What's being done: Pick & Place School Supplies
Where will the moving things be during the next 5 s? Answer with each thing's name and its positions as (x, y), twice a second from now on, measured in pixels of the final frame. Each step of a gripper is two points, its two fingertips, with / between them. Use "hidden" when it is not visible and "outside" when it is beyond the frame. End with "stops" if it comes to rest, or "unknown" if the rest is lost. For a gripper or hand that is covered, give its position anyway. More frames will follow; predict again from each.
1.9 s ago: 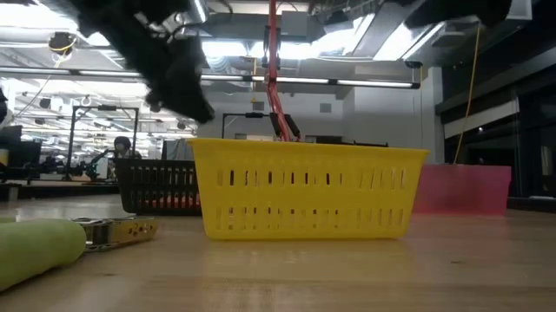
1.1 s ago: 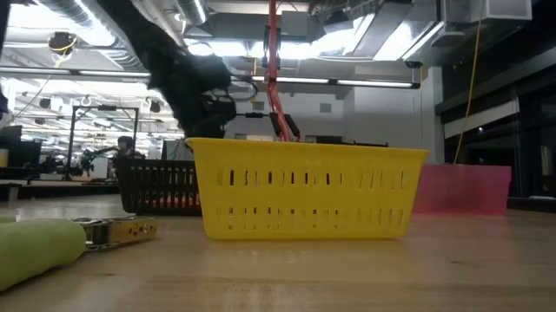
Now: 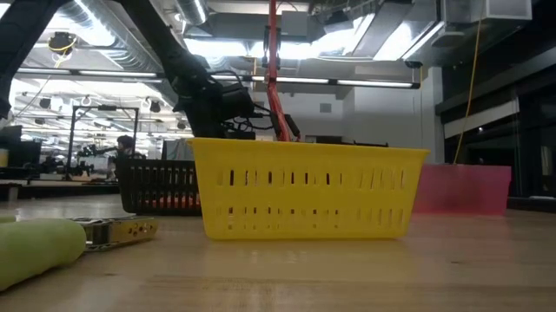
green-handled cutting pliers: hidden hidden hidden (211, 35) (280, 127) (301, 90) (310, 108) (318, 126) (318, 180) (317, 192) (317, 192)
robot's left gripper: (235, 198)/(236, 199) (209, 181)/(210, 182) (156, 126)/(155, 126) (135, 56)/(133, 52) (195, 142)/(194, 140) (221, 115)/(219, 111) (235, 113)/(234, 109) (233, 151)/(232, 148) (239, 152)/(237, 138) (134, 92)/(122, 53) outside

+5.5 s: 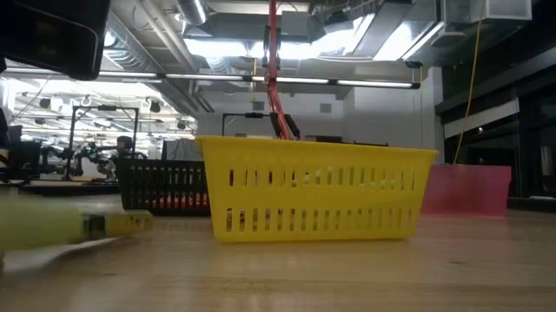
green-handled cutting pliers: (317, 192) (336, 196) (347, 198) (341, 198) (305, 198) (243, 201) (251, 200) (262, 199) (265, 198) stops
green-handled tool with gold metal jaws: (56, 225) (147, 125) (258, 78) (348, 123) (326, 164) (250, 174) (255, 175) (266, 174) (268, 173) stops
yellow plastic basket: (314, 190) (339, 190) (354, 191) (346, 190) (308, 189) (242, 188) (251, 188) (263, 188) (265, 188) stops
robot's left gripper: outside (70, 151)/(66, 151) (267, 90)/(268, 90) (329, 138)/(331, 139) (292, 179)/(292, 181) (226, 172)/(221, 173) (248, 173)/(243, 174) (264, 170)/(259, 172) (280, 149)/(258, 160) (272, 46)/(265, 51) (161, 128)/(161, 128)

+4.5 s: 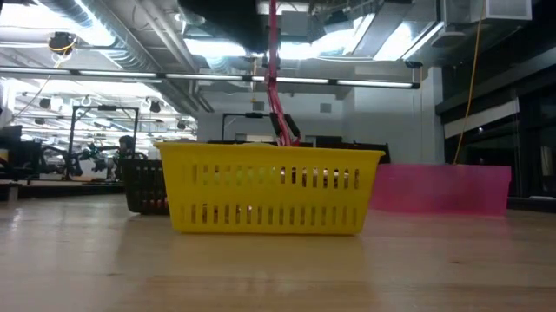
robot's left gripper: (272, 46)/(265, 51) (161, 128)/(161, 128) (134, 149)/(134, 149) (136, 164)/(136, 164) (151, 170)/(151, 170) (165, 103)/(165, 103) (196, 59)/(196, 59) (151, 78)/(150, 78) (143, 76)/(142, 76) stops
robot's right gripper: outside outside outside outside outside outside outside outside outside (381, 2)/(371, 28) (294, 48)/(290, 58)

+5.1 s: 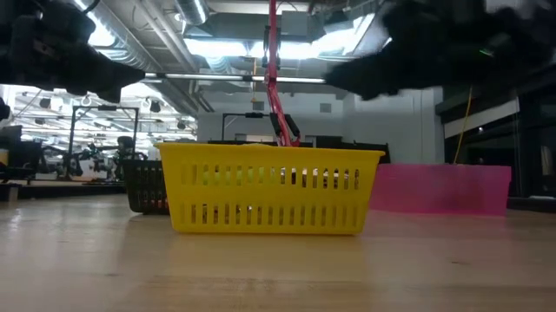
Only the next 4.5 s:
robot's right gripper: (317, 56)/(311, 65) (412, 57)/(396, 63) (477, 25)/(442, 38) (472, 33)/(444, 45) (464, 46)/(441, 57) stops

